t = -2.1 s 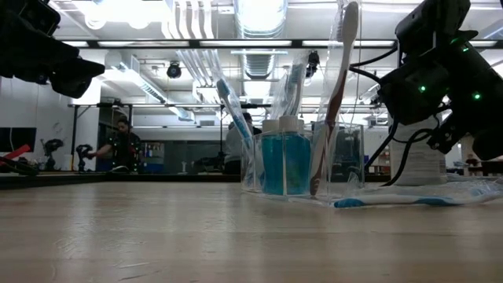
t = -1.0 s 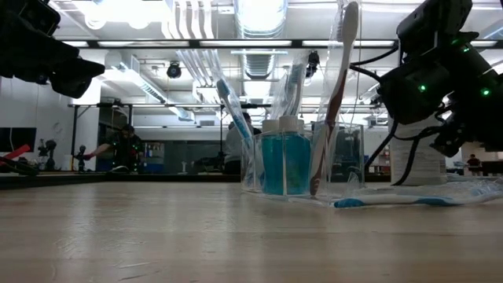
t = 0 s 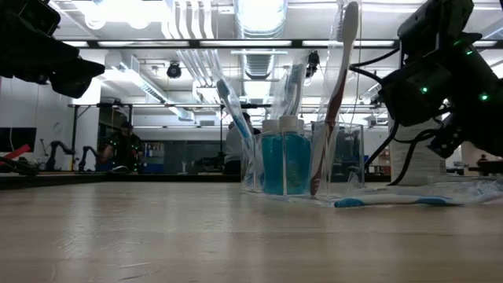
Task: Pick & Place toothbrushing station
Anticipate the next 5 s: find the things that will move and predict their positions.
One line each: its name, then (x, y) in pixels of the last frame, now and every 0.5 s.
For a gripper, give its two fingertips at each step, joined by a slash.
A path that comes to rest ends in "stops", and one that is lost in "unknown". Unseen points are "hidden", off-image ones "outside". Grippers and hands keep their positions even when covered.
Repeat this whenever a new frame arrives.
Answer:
wrapped blue and white toothbrush: (473, 187) (473, 187) (473, 187) (473, 187) (470, 186) (466, 185) (386, 165) (378, 163) (375, 160) (378, 168) (393, 191)
wrapped teal-handled toothbrush: (286, 122) (286, 122) (286, 122) (286, 122) (286, 122) (286, 122) (259, 121) stops
robot's right gripper: outside outside outside outside outside outside (401, 155)/(401, 155) (386, 149)/(386, 149) (378, 143)/(378, 143) (378, 140)/(378, 140) (370, 128)/(371, 132)

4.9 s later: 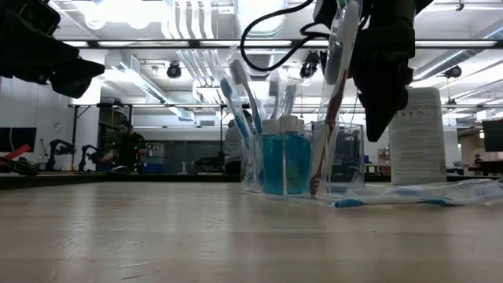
wrapped blue and white toothbrush: (393, 191) (393, 191) (393, 191) (393, 191) (393, 191) (393, 191) (393, 191) (393, 191) (393, 192) (389, 187) (385, 166)
robot's right gripper: (372, 137)/(373, 140) (353, 79)/(357, 84) (373, 86)/(380, 91) (389, 127)/(400, 130) (422, 130)/(423, 130) (422, 145)/(421, 147) (410, 156)/(410, 159) (411, 188)/(412, 188) (413, 190)/(414, 190) (408, 183)/(408, 183) (407, 163)/(407, 163)

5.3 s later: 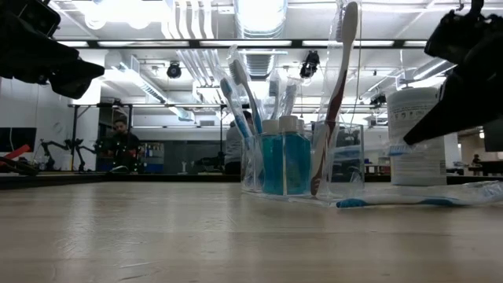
wrapped blue and white toothbrush: (382, 150) (373, 119) (375, 101) (381, 80) (379, 54) (357, 44) (331, 52) (314, 67) (297, 88) (285, 109) (282, 115)
robot's right gripper: (406, 142)/(406, 142) (397, 107)/(397, 107) (398, 86)/(398, 86) (419, 64)/(419, 64) (426, 5)/(426, 5) outside outside (335, 9)/(335, 9) (320, 36)/(320, 36) (305, 57)/(305, 57) (298, 62)/(298, 62)

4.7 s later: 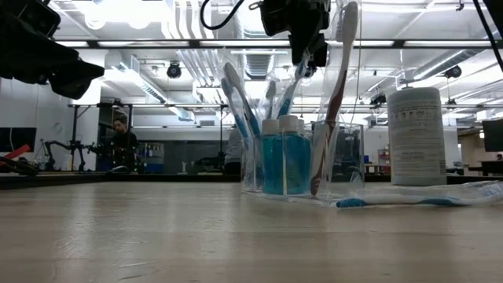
robot's right gripper: (298, 61)/(298, 61) (298, 62)/(298, 62) (290, 59)/(293, 68) (289, 28)/(293, 38) outside outside outside (458, 7)/(459, 24) (490, 71)/(485, 82) outside outside

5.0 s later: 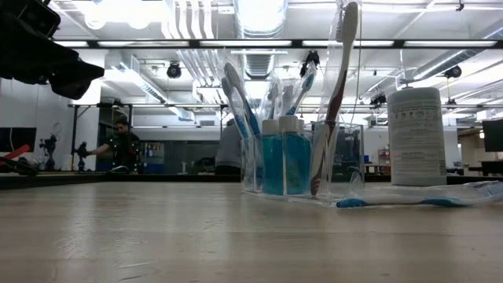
wrapped blue and white toothbrush: (423, 198) (423, 198) (425, 197) (423, 197) (421, 197) (421, 197) (420, 197) (418, 197) (420, 193) (421, 189) (436, 163)
robot's right gripper: outside outside outside outside outside outside (483, 177)/(486, 183) (486, 179)/(487, 182) (487, 182)/(487, 183) (489, 184)/(489, 184) (488, 124)/(488, 124)

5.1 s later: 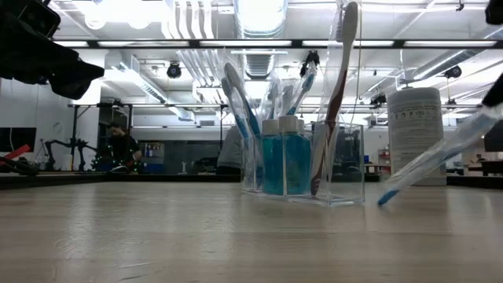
wrapped blue and white toothbrush: (440, 154) (476, 119) (419, 69) (369, 50) (328, 34) (300, 40) (277, 55) (269, 74) (266, 88) (266, 99) (266, 110)
robot's right gripper: (487, 109)/(487, 109) (465, 41)/(465, 41) (417, 3)/(417, 3) outside outside outside outside outside (274, 9)/(274, 9) (271, 25)/(271, 25) (265, 41)/(265, 41)

